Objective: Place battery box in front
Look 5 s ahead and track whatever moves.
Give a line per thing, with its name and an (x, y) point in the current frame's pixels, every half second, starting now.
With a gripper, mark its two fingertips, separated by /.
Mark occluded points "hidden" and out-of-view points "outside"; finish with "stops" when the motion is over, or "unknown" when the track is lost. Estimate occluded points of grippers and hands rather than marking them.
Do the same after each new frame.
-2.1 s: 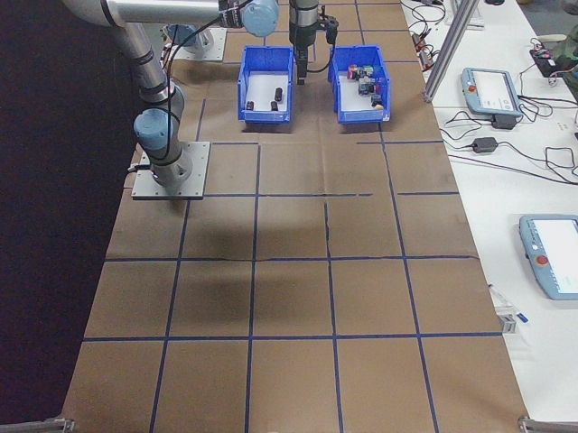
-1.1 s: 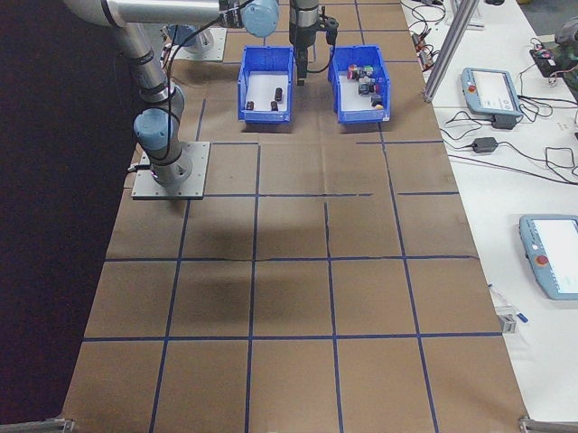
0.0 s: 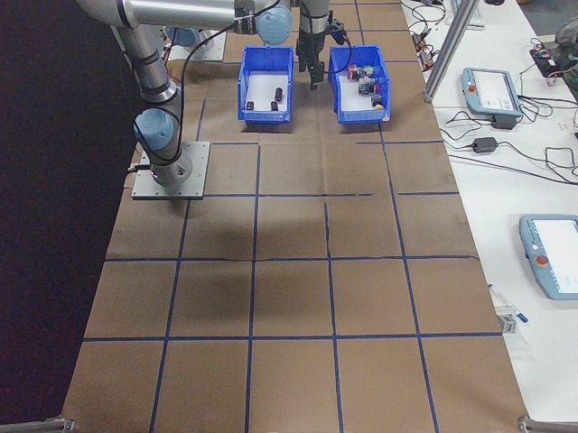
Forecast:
blue bin with black batteries: (266, 84) (266, 84) (266, 84) (266, 84) (266, 84) (266, 84) (270, 82) (275, 80) (280, 78) (306, 58) (324, 57)
blue bin with colored push buttons: (360, 84) (360, 84) (360, 84) (360, 84) (360, 84) (360, 84) (365, 86) (371, 89) (377, 92) (376, 116) (367, 132)
right gripper: (313, 88)/(303, 71) (333, 88)/(312, 77) (339, 75)/(316, 68) (344, 61)/(319, 58) (347, 57)/(322, 57) (346, 69)/(324, 69) (348, 73)/(331, 73) (351, 73)/(339, 73) (353, 74)/(348, 74) (351, 98)/(346, 98) (341, 113)/(335, 113)
left gripper: outside outside outside outside (236, 63)/(257, 65) (234, 66)/(254, 69) (240, 64)/(256, 66) (248, 60)/(259, 61) (257, 56)/(262, 56) (277, 33)/(282, 33) (293, 32)/(299, 32)

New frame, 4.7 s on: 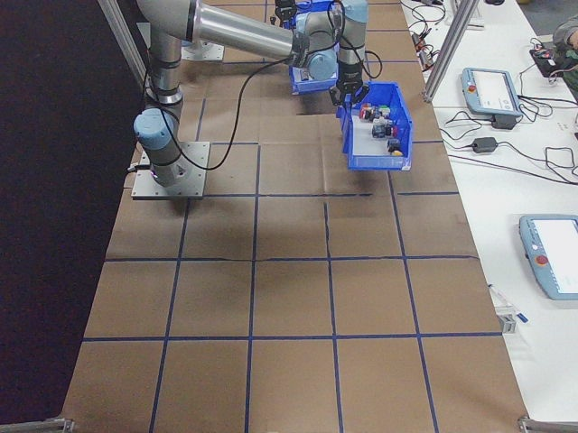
blue bin with black batteries: (315, 51) (330, 60) (344, 68) (358, 76) (360, 83) (360, 88) stops
blue bin with colored push buttons: (376, 125) (362, 136) (348, 146) (335, 156) (325, 156) (311, 154) (294, 147) (290, 134) (287, 120) (284, 105) (281, 92)
right gripper: (350, 106)/(345, 106) (335, 117)/(330, 117) (321, 127)/(315, 127) (306, 137)/(300, 137) (296, 137)/(291, 137) (284, 136)/(278, 136) (267, 131)/(262, 131) (263, 118)/(258, 118) (261, 104)/(255, 104) (258, 90)/(253, 90) (256, 78)/(250, 78)
left gripper: (284, 25)/(289, 25) (299, 35)/(304, 35) (314, 46)/(319, 46) (329, 56)/(335, 56) (331, 63)/(337, 63) (329, 62)/(341, 62) (320, 42)/(344, 42) (309, 14)/(331, 17) outside outside outside

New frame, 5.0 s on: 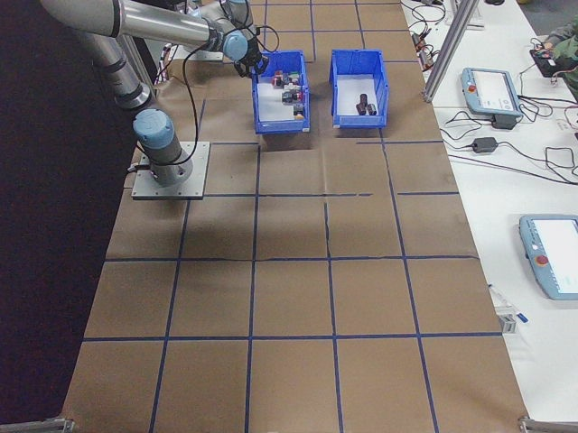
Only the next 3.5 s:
right gripper: (256, 78)/(250, 78) (256, 80)/(249, 80) (257, 82)/(249, 82) (273, 78)/(256, 76) (289, 74)/(264, 71) (299, 83)/(281, 70) (300, 86)/(291, 72) (299, 88)/(299, 74)

